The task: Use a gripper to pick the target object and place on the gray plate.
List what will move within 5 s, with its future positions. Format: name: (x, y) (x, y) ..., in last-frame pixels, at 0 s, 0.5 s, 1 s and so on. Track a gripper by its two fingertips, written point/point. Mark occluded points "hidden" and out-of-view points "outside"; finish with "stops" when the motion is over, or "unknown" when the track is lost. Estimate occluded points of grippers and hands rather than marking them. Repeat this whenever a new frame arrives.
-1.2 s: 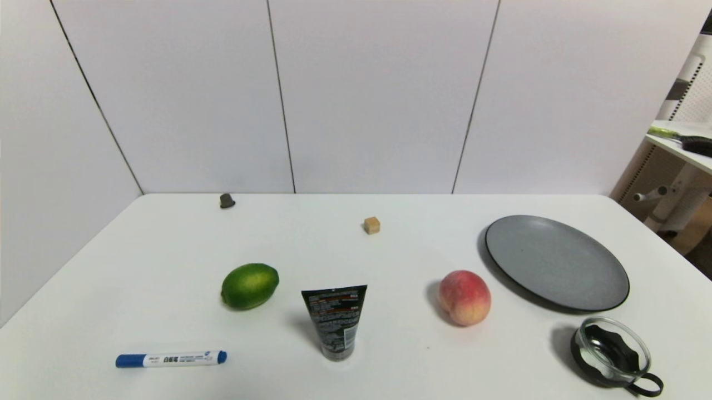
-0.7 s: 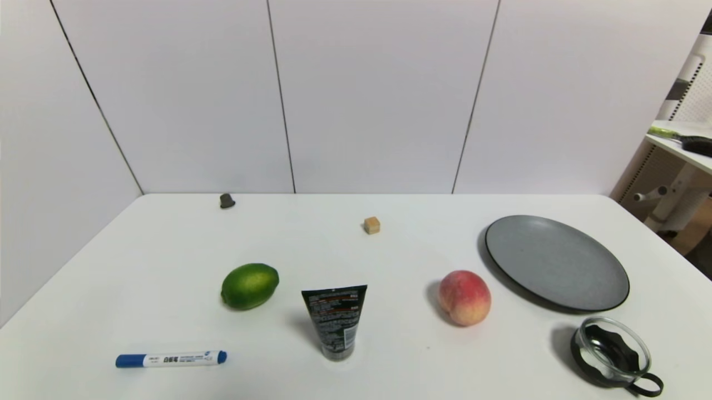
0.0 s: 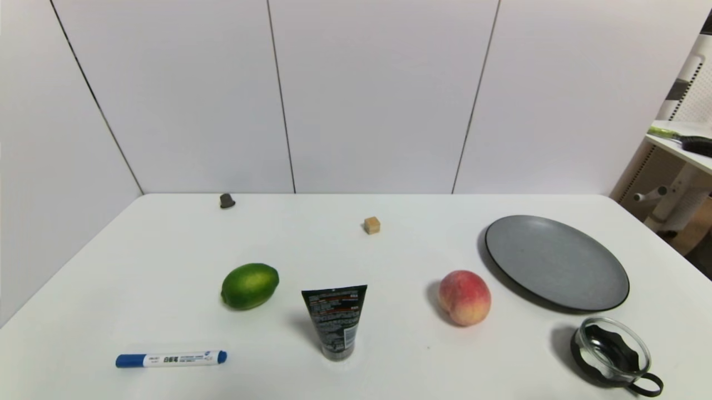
black robot gripper: outside outside (467, 180)/(532, 179) (371, 204)/(424, 201) (350, 219)/(399, 214) (344, 228)/(394, 222) (341, 233)/(392, 226) (349, 230)/(384, 226) (363, 228)/(377, 226) (383, 217)/(397, 215) (454, 210)/(469, 209)

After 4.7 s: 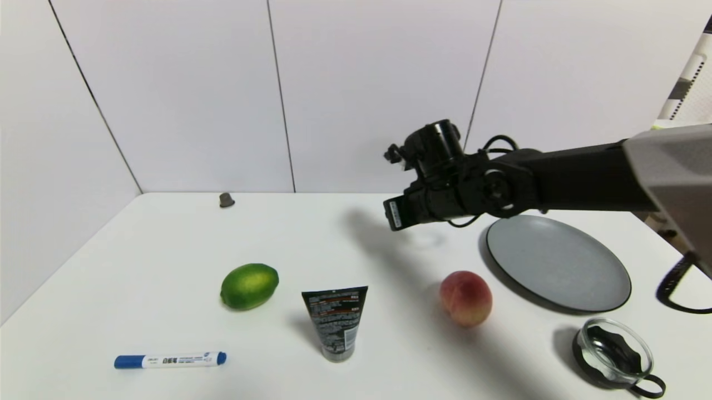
black robot gripper: (394, 211)/(407, 209) (485, 210)/(500, 209) (518, 229)/(534, 228) (535, 246)/(553, 244) (528, 251)/(553, 250) (518, 250)/(565, 248) outside outside outside outside outside

